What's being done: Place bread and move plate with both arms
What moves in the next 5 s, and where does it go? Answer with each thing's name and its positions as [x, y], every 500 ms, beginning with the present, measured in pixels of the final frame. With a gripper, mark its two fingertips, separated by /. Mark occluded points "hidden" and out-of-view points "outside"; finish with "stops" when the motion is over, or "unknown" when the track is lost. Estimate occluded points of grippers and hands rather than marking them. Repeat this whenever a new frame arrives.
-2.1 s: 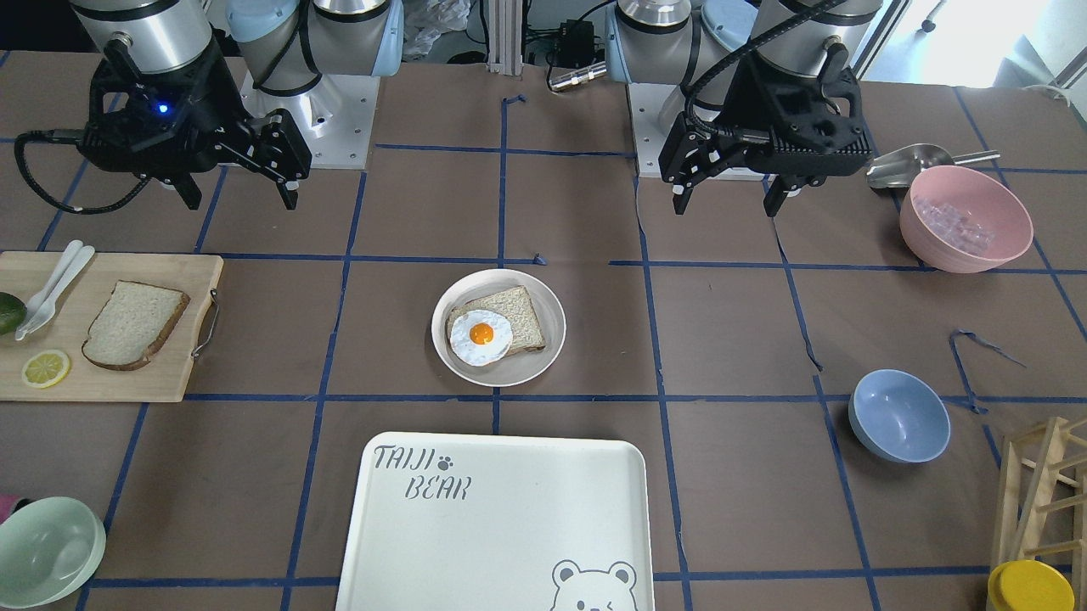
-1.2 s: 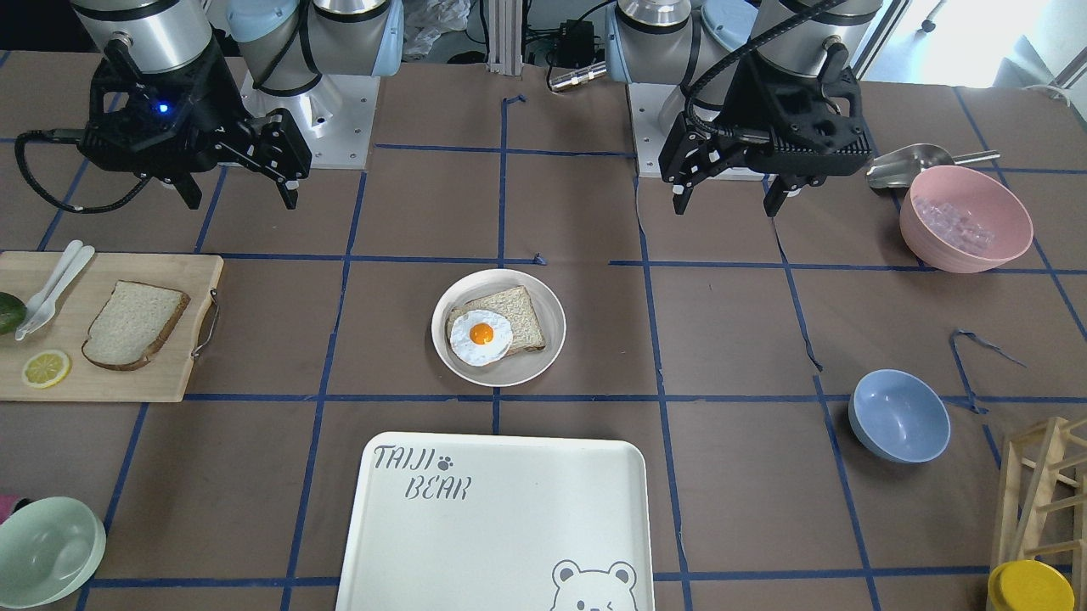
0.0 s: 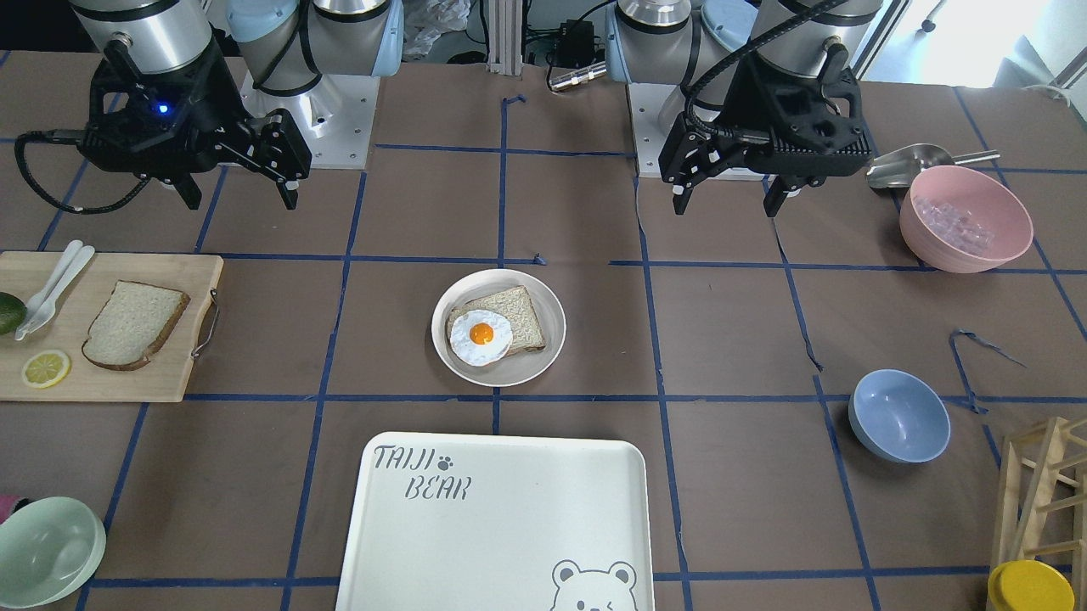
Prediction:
robot's right gripper: [291, 206]/[204, 205] [292, 206]/[204, 205] [292, 206]/[204, 205] [292, 205]/[205, 205] [291, 207]/[203, 207] [286, 226]/[200, 225] [212, 277]/[133, 265] [183, 333]/[117, 318] [168, 337]/[124, 323] [158, 350]/[119, 336] [150, 361]/[115, 347]

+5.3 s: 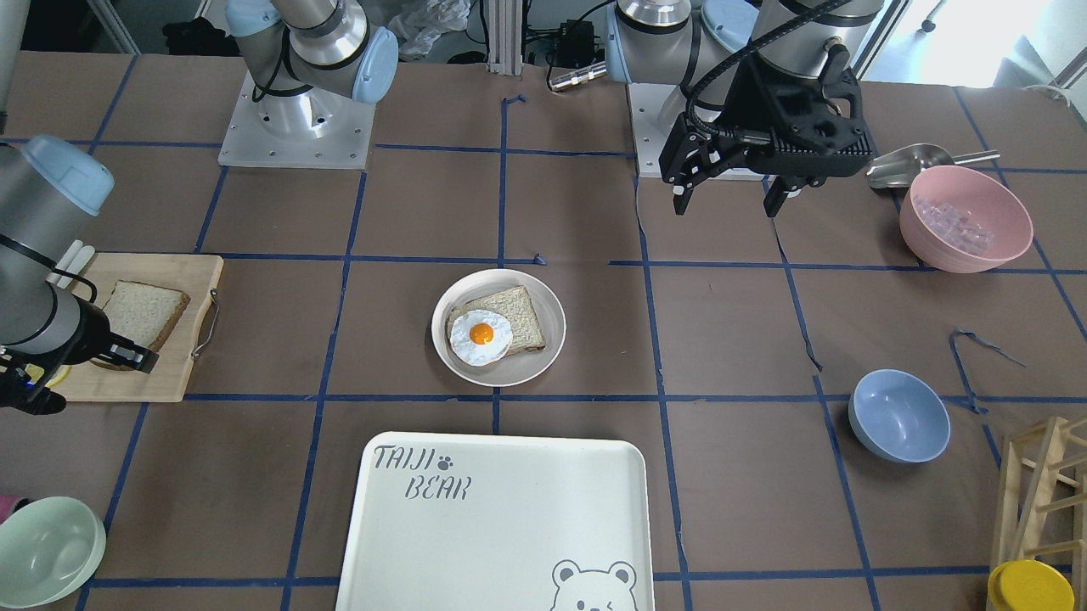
plain bread slice: [134, 324] [134, 324] [134, 324] [133, 324] [132, 323] [129, 320] [125, 315] [134, 306] [188, 293] [312, 299] [436, 304]
robot's right gripper: [150, 365]/[118, 352] [153, 369]/[120, 357] [154, 369]/[124, 357] [156, 369]/[127, 357] [146, 363]/[136, 359] [139, 354]/[137, 353] [129, 338]/[128, 337] [117, 320]/[115, 320] [176, 300]/[174, 300] [341, 292]/[340, 292] [459, 308]/[458, 307]

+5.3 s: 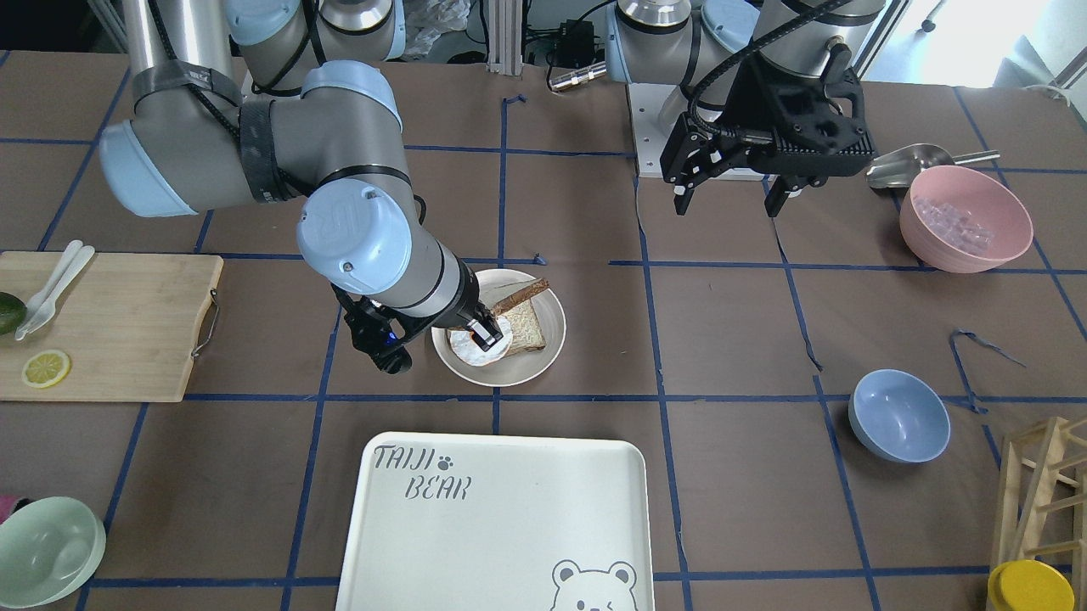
plain bread slice: [501, 307] [504, 307] [499, 309] [490, 313] [483, 319] [491, 341] stops
robot's left gripper: [767, 213]/[684, 211] [767, 213]/[684, 211] [767, 213]/[684, 211] [767, 213]/[684, 211] [767, 213]/[684, 211] [766, 213]/[684, 211] [766, 213]/[683, 211] [765, 216]/[683, 214] [763, 223]/[681, 220] [736, 269]/[662, 274] [670, 314]/[609, 328]
robot's right gripper: [483, 316]/[482, 315] [488, 315]/[487, 314] [477, 318]/[476, 317] [458, 327]/[458, 326] [457, 331]/[456, 330] [464, 338]/[455, 326] [454, 347]/[442, 331] [395, 342]/[346, 313] [349, 295]/[271, 278] [339, 258]/[255, 257] [298, 234]/[211, 229]

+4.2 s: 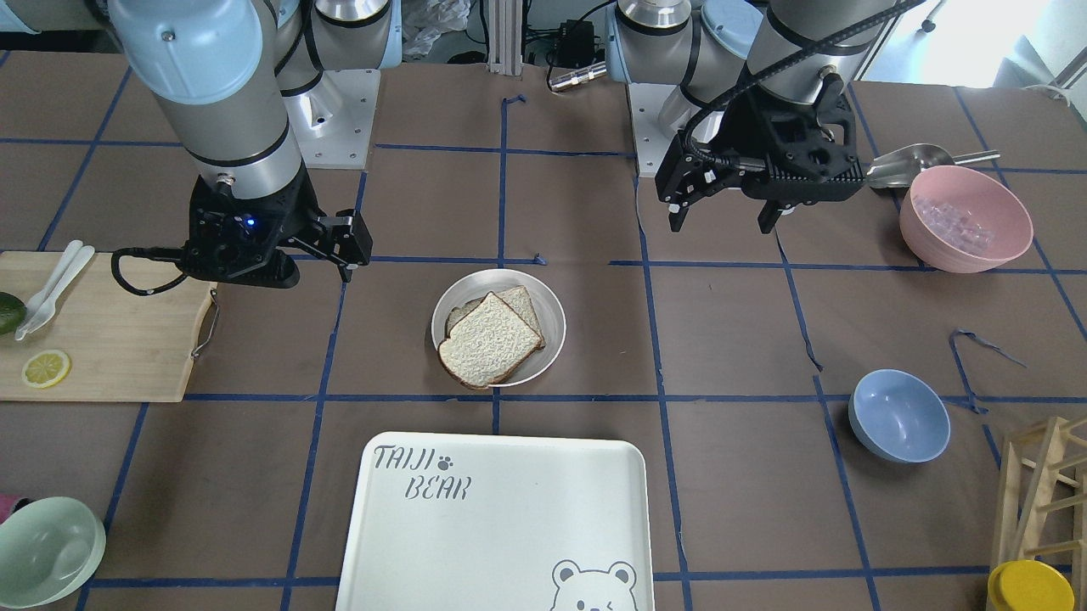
plain bread slice: [491, 341] [491, 341] [491, 341] [491, 341] [491, 341] [493, 340] [496, 338] [499, 336] [496, 344] [493, 355] [493, 372]
round white plate: [498, 328] [498, 328] [498, 328] [498, 328] [498, 328] [500, 327] [503, 327] [506, 326] [506, 331] [506, 338] [505, 355]
bread slice with fried egg: [496, 326] [496, 326] [496, 326] [496, 326] [496, 326] [498, 325] [501, 324] [504, 323] [504, 327] [502, 333] [500, 348]
robot's left gripper: [760, 229]/[678, 227] [718, 291]/[648, 301] [655, 315]/[595, 329] [625, 310]/[567, 321] [597, 311]/[544, 320] [587, 312]/[541, 319] [566, 317]/[557, 318] [562, 318]/[562, 318] [564, 321]/[564, 321] [559, 330]/[559, 330] [559, 344]/[559, 344]
robot's right gripper: [346, 280]/[265, 270] [331, 252]/[246, 251] [290, 231]/[203, 225] [289, 228]/[201, 222] [285, 223]/[196, 220] [284, 220]/[195, 221] [288, 217]/[198, 217] [291, 224]/[201, 225] stops

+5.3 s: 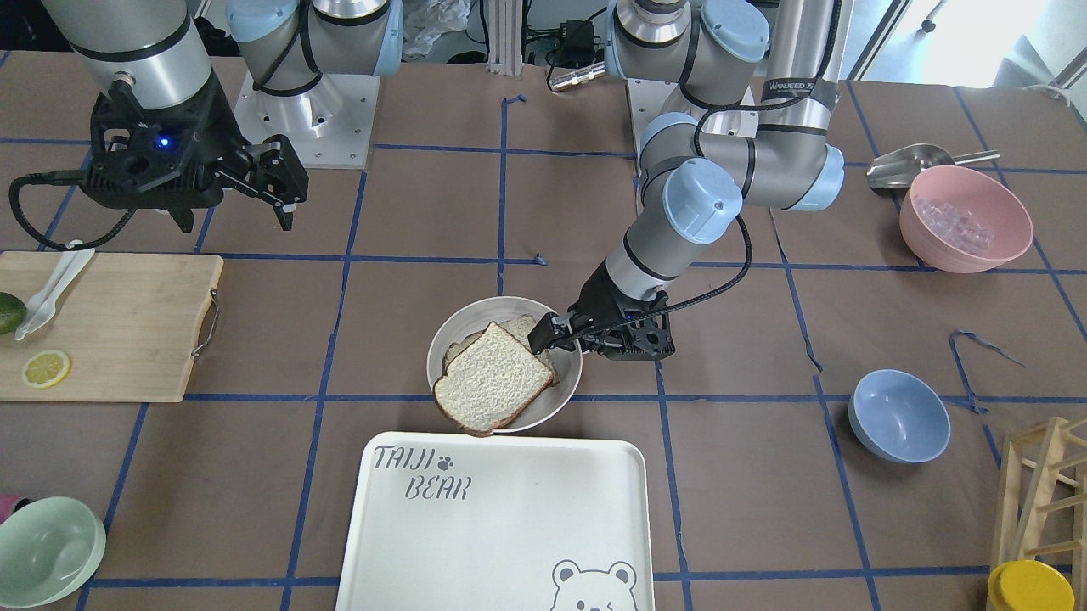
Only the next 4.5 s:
plain bread slice: [493, 380] [495, 443] [498, 507] [498, 540] [495, 545] stops
round white plate: [504, 363] [508, 422] [511, 482] [509, 514] [503, 520] stops
bread slice with fried egg: [499, 356] [501, 414] [503, 471] [502, 502] [496, 508] stops
robot's left gripper: [557, 359]/[557, 359] [558, 415]/[558, 415] [568, 485]/[568, 485] [562, 503]/[562, 503] [567, 502]/[554, 505] [611, 490]/[559, 501] [653, 398]/[588, 410] [695, 262]/[621, 265] [730, 209]/[652, 206] [752, 213]/[671, 208]

